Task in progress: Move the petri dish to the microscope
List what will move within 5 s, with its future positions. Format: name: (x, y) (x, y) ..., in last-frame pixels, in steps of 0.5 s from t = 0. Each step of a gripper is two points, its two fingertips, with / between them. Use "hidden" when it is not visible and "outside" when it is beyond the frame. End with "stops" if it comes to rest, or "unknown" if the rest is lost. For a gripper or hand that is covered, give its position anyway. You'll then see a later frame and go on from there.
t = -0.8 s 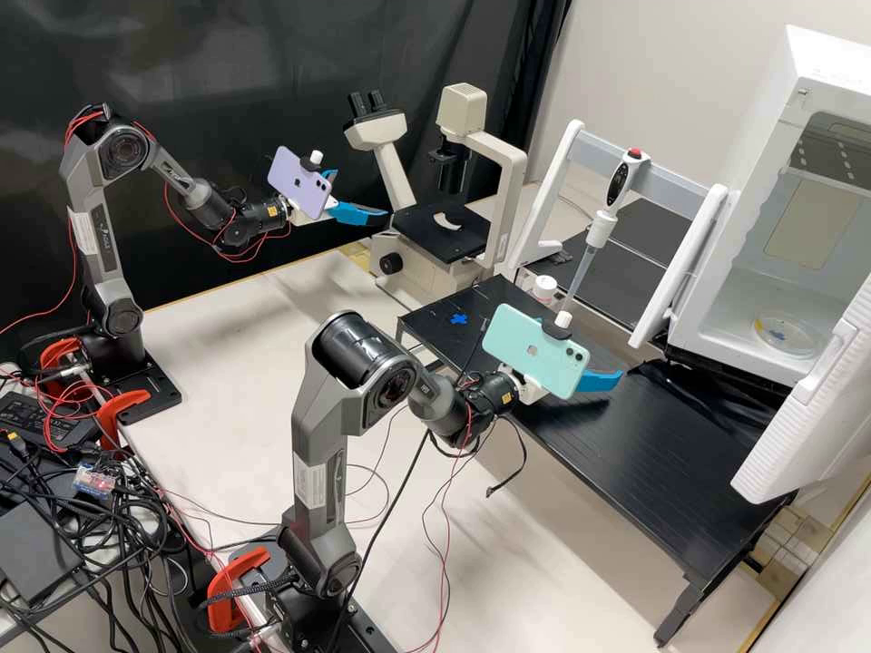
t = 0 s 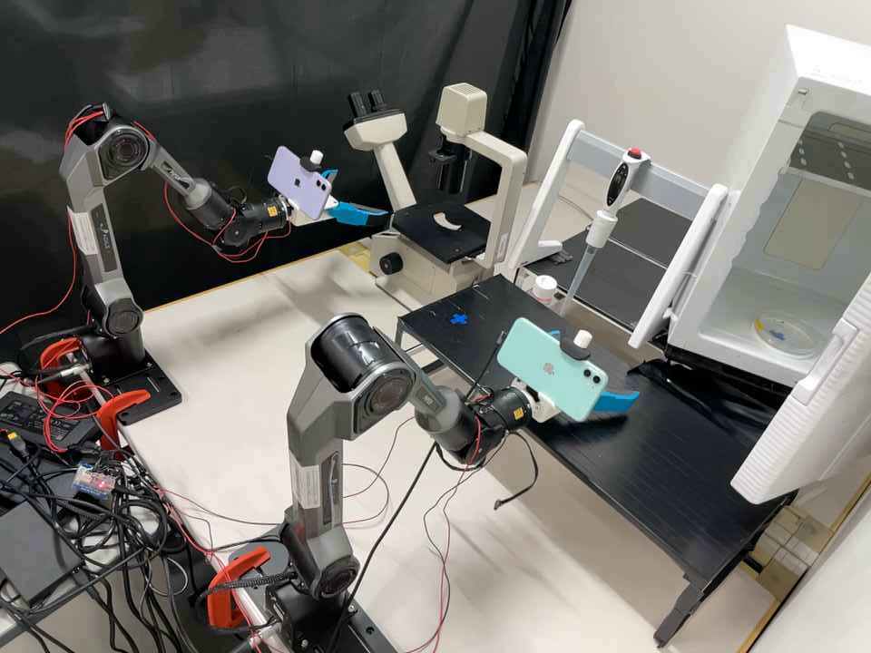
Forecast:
clear petri dish: (787, 336) (787, 336) (787, 336) (787, 336) (787, 336) (787, 336) (787, 336) (787, 336) (782, 343) (753, 353) (698, 350)
robot's right gripper: (635, 399)/(566, 342) (721, 416)/(654, 343) (799, 399)/(732, 325) (813, 361)/(745, 298) (818, 358)/(753, 306) (799, 345)/(753, 309) (796, 359)/(751, 322) (797, 362)/(752, 324) (800, 367)/(754, 328) (791, 374)/(745, 329) (728, 379)/(681, 332)

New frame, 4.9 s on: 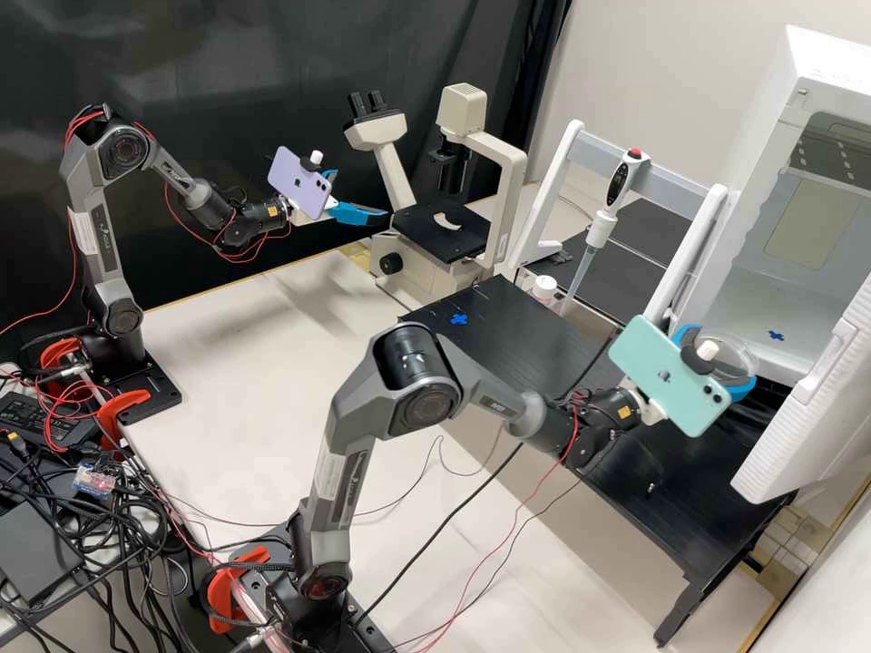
clear petri dish: (719, 361) (615, 310) (512, 259) (429, 219) hidden hidden hidden hidden hidden hidden hidden
robot's right gripper: (744, 383)/(698, 335) (626, 318)/(573, 282) (494, 234)/(436, 224) (459, 220)/(406, 214) (473, 232)/(425, 223) (472, 234)/(426, 223) (465, 224)/(420, 215) (480, 231)/(412, 218) (484, 236)/(416, 221) (482, 238)/(411, 222) (505, 218)/(419, 207)

